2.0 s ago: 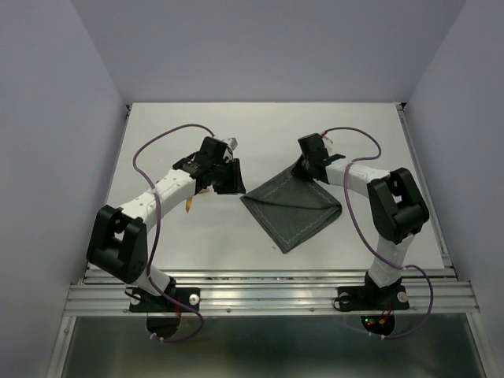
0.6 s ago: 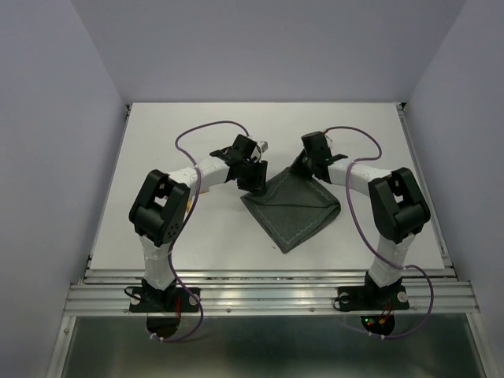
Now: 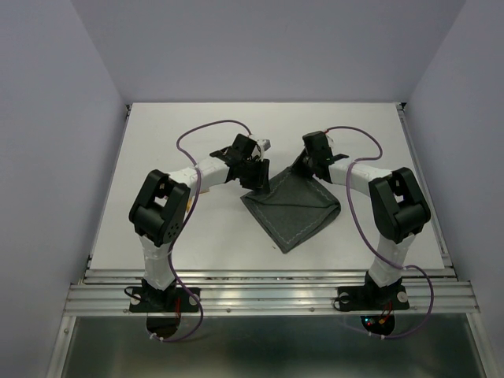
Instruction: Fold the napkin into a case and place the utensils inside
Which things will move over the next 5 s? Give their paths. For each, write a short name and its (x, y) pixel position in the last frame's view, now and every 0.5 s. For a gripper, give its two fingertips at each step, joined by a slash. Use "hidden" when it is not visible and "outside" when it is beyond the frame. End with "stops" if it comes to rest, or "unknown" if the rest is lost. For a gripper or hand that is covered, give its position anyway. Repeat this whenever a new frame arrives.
robot's left gripper: (262, 190)/(270, 191) (265, 190)/(268, 191) (265, 191)/(265, 191) (262, 189)/(262, 189) (262, 187)/(262, 187) (262, 185)/(262, 185) (258, 176)/(258, 176) (261, 187)/(261, 187) (257, 194)/(257, 194) (265, 187)/(265, 187) (262, 196)/(262, 196)
robot's right gripper: (292, 168)/(292, 168) (291, 168)/(291, 168) (292, 168)/(292, 168) (291, 167)/(291, 167) (291, 160)/(298, 165) (312, 180)/(312, 180) (328, 194)/(328, 194) (331, 195)/(331, 195) (330, 194)/(330, 194) (334, 198)/(334, 198) (332, 204)/(332, 204)

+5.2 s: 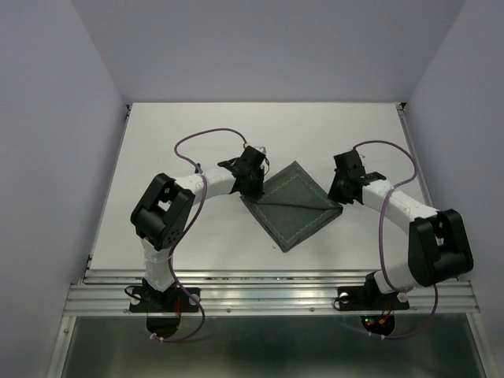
robot's left gripper: (261, 195)/(261, 195) (256, 193)/(256, 193) (251, 195)/(251, 195) (245, 183)/(245, 183) (242, 193)/(242, 193) (244, 194)/(246, 194) (241, 191)/(255, 190) (241, 191)/(251, 190) (247, 192)/(247, 192) (245, 196)/(245, 196) (244, 196)/(244, 196)
robot's right gripper: (333, 197)/(333, 197) (334, 206)/(334, 206) (337, 198)/(337, 198) (336, 199)/(337, 200) (334, 209)/(335, 209) (332, 219)/(333, 219) (333, 214)/(335, 215) (333, 215)/(335, 216) (329, 214)/(338, 218) (312, 210)/(326, 216) (301, 181)/(314, 185)

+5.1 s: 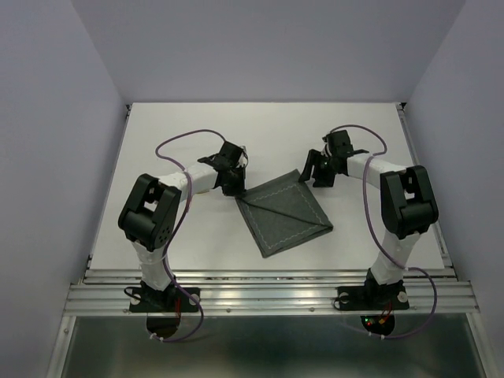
dark grey napkin: (283, 213) (281, 212) (282, 211) (279, 208) (275, 208) (273, 208) (279, 206) stops
robot's left gripper: (244, 196)/(244, 196) (243, 196)/(243, 196) (245, 195)/(245, 195) (237, 190)/(237, 190) (232, 196)/(232, 196) (232, 196)/(232, 196) (237, 194)/(237, 194) (234, 201)/(234, 201) stops
robot's right gripper: (299, 180)/(311, 185) (296, 179)/(296, 179) (305, 172)/(305, 172) (308, 183)/(322, 189) (311, 204)/(325, 210) (310, 215)/(310, 215) (320, 200)/(323, 201) (323, 213)/(339, 220) (299, 228)/(310, 231) (275, 244)/(282, 247) (272, 242)/(278, 245)

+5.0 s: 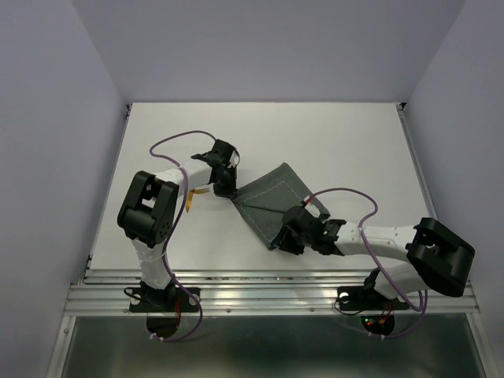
dark grey napkin: (280, 206) (280, 206) (280, 206) (279, 206) (276, 212) stops
robot's left gripper: (234, 198)/(234, 198) (234, 198)/(234, 198) (234, 198)/(234, 198) (234, 198)/(234, 198) (234, 198)/(234, 198) (234, 198)/(234, 198) (225, 198)/(233, 198) (221, 191)/(233, 191) (228, 207)/(237, 207) stops
robot's right gripper: (272, 243)/(278, 246) (272, 241)/(277, 244) (274, 240)/(275, 241) (269, 236)/(269, 236) (262, 244)/(262, 244) (261, 248)/(270, 250) (296, 221)/(304, 225) (314, 227)/(326, 230) (309, 226)/(327, 226) (312, 224)/(321, 224) (317, 222)/(317, 222)

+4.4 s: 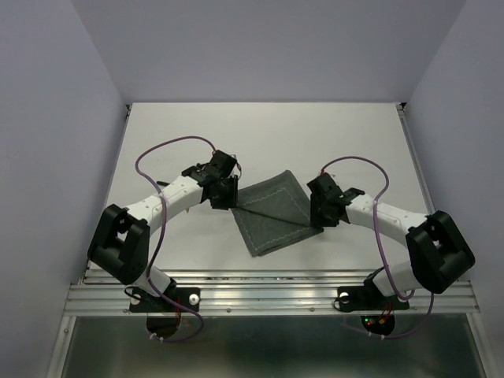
dark grey napkin: (275, 213) (275, 213) (277, 213) (277, 214) (275, 215) (275, 217) (277, 217) (277, 217) (277, 217) (283, 214) (285, 211)
robot's left gripper: (229, 208)/(237, 208) (229, 209)/(237, 209) (233, 206)/(241, 206) (235, 207)/(243, 207) (235, 208)/(242, 208) (238, 201)/(245, 202) (240, 210)/(244, 210) (245, 222)/(245, 222) (249, 235)/(249, 235) (254, 231)/(254, 231) (254, 224)/(254, 224)
robot's right gripper: (313, 223)/(321, 223) (317, 223)/(317, 223) (315, 219)/(329, 220) (321, 217)/(330, 218) (322, 219)/(322, 219) (314, 230)/(317, 232) (319, 223)/(329, 228) (313, 229)/(320, 231) (315, 220)/(320, 222) (314, 229)/(315, 229) (314, 225)/(317, 226)

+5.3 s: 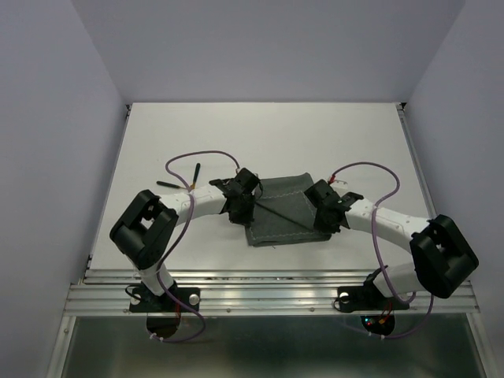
robot's left gripper: (249, 225)/(249, 225) (249, 208)/(253, 208) (244, 199)/(255, 198) (246, 194)/(253, 194) (248, 189)/(248, 189) (247, 183)/(247, 183) (245, 183)/(245, 183) (238, 184)/(250, 182) (235, 181)/(248, 179) stops
robot's right gripper: (320, 227)/(323, 228) (316, 214)/(319, 215) (323, 207)/(329, 208) (322, 206)/(329, 208) (312, 191)/(320, 192) (305, 189)/(313, 189) (303, 185)/(308, 186) (300, 185)/(305, 185) (299, 184)/(303, 184) (300, 183)/(300, 183) (302, 173)/(302, 173)

